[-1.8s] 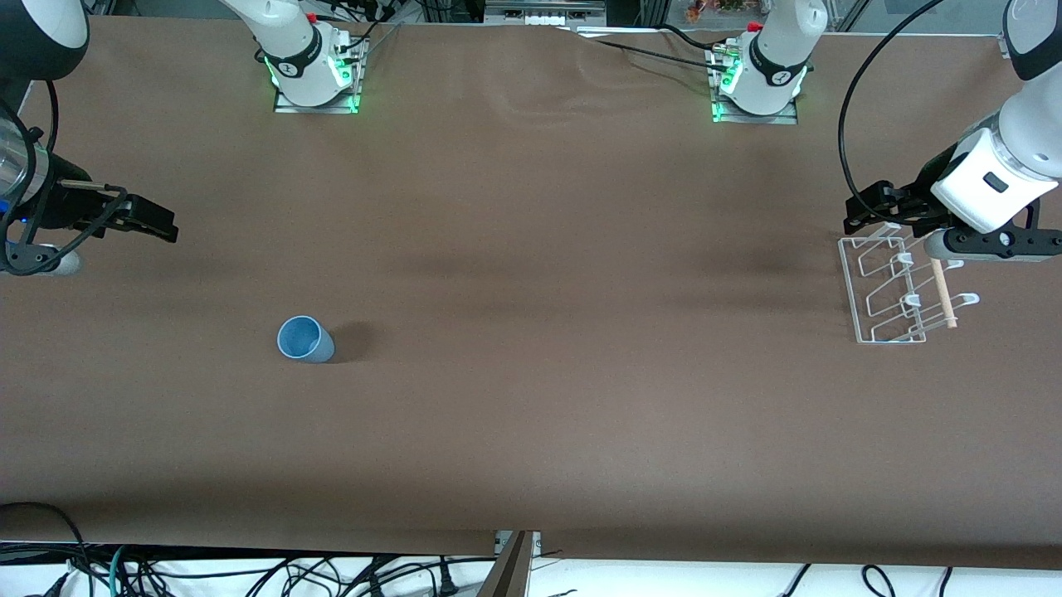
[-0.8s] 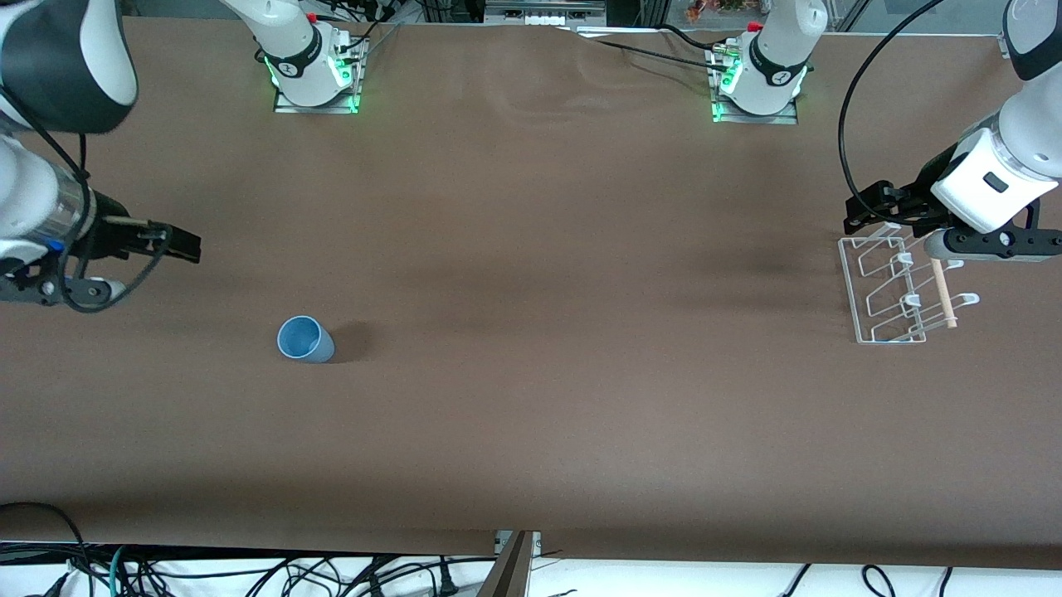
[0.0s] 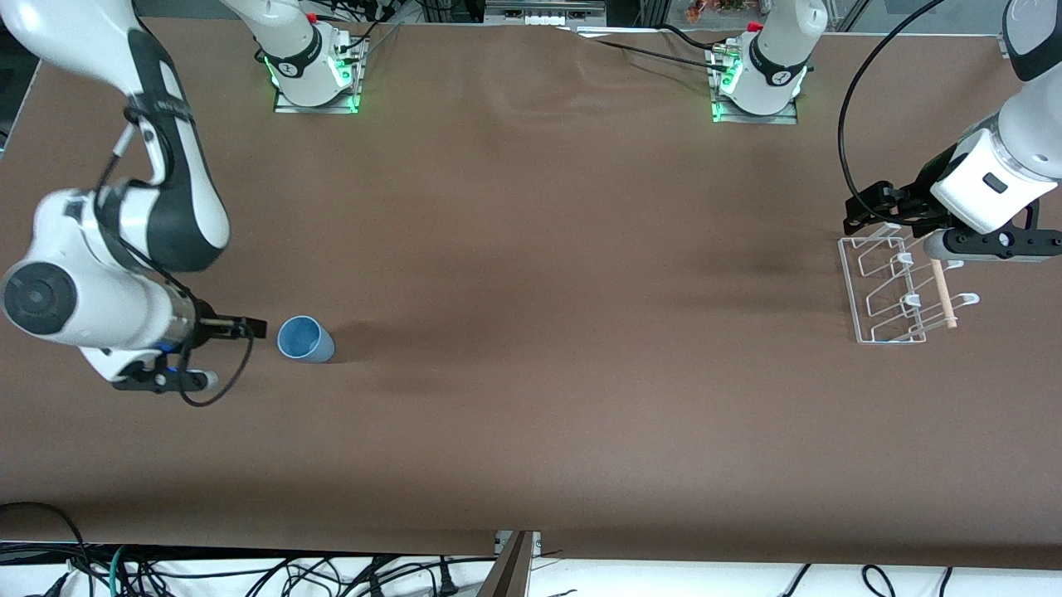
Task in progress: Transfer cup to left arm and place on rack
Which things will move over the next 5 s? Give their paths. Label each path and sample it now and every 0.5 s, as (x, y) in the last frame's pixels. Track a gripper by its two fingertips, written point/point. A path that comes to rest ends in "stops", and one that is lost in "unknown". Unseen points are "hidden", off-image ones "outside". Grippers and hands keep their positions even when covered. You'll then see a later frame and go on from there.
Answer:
blue cup: (305, 340) (305, 340) (305, 340) (305, 340) (320, 345) (352, 355) (434, 349) (515, 344) (570, 324) (622, 303) (637, 295)
robot's left gripper: (846, 229)/(909, 231) (845, 229)/(909, 231) (845, 229)/(909, 231) (845, 229)/(909, 231) (845, 229)/(909, 231) (845, 229)/(909, 231) (841, 230)/(903, 233) (758, 238)/(809, 256) (708, 242)/(744, 290) (692, 268)/(706, 325) (663, 270)/(671, 328)
robot's right gripper: (204, 330)/(257, 331) (244, 351)/(291, 353) (250, 346)/(296, 347) (262, 343)/(294, 343) (291, 343)/(293, 343) (331, 354)/(333, 354) (413, 342)/(415, 343) (500, 336)/(502, 337) (573, 312)/(575, 313) (611, 290)/(613, 291) (623, 282)/(625, 283)

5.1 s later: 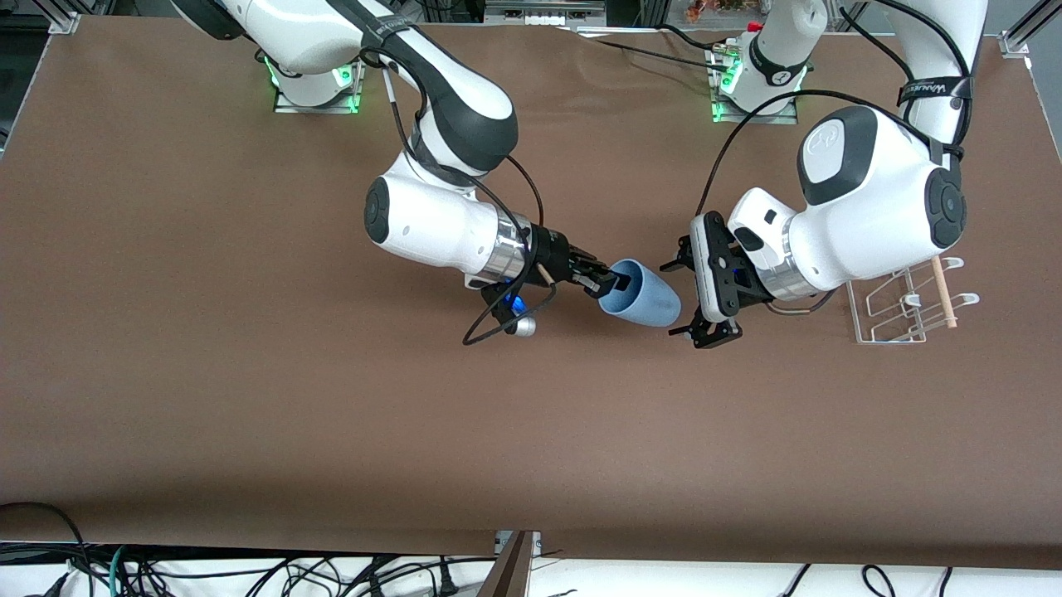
blue cup: (639, 294) (640, 292) (644, 292) (675, 291) (707, 290) hidden hidden (904, 244) (916, 255) (928, 267) (933, 279)
robot's left gripper: (662, 272)/(670, 331) (645, 273)/(652, 327) (646, 280)/(650, 326) (652, 275)/(655, 320) (713, 274)/(719, 317) (811, 253)/(825, 294) (884, 231)/(907, 269) (904, 229)/(923, 263) (934, 246)/(953, 281) (941, 256)/(957, 291) (937, 263)/(951, 299)
robot's right gripper: (624, 281)/(626, 283) (628, 279)/(629, 281) (625, 276)/(633, 284) (587, 274)/(614, 306) (472, 298)/(502, 328) (333, 315)/(377, 326) (197, 311)/(252, 311) (118, 269)/(183, 272) (97, 234)/(165, 239) stops

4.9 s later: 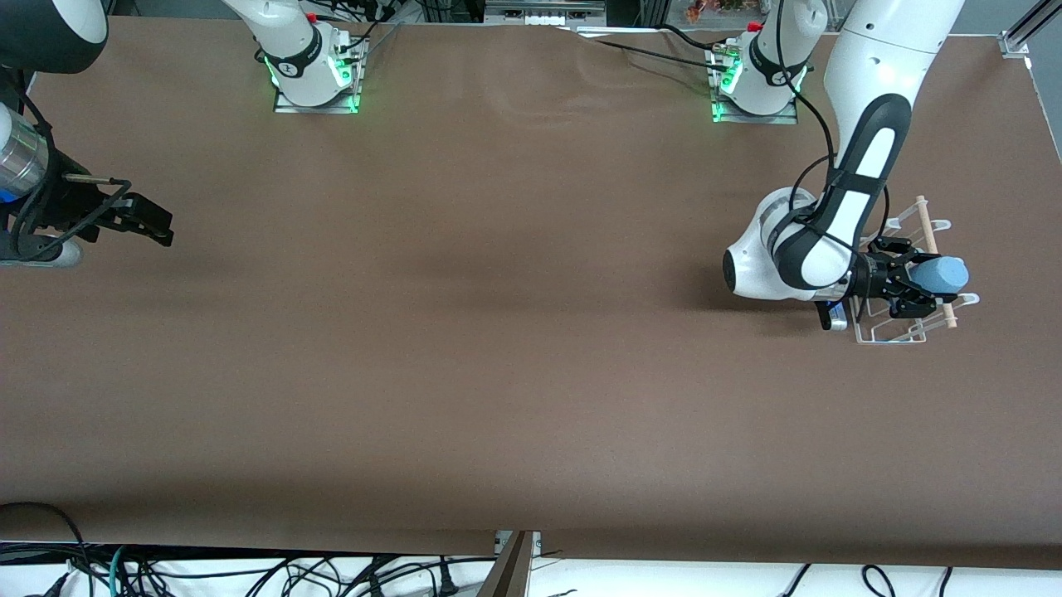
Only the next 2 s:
blue cup: (938, 275) (921, 288) (904, 301) hidden hidden
robot's left gripper: (940, 262)/(955, 297) (938, 267)/(951, 303) (933, 264)/(949, 309) (907, 255)/(942, 294) (852, 242)/(909, 267)

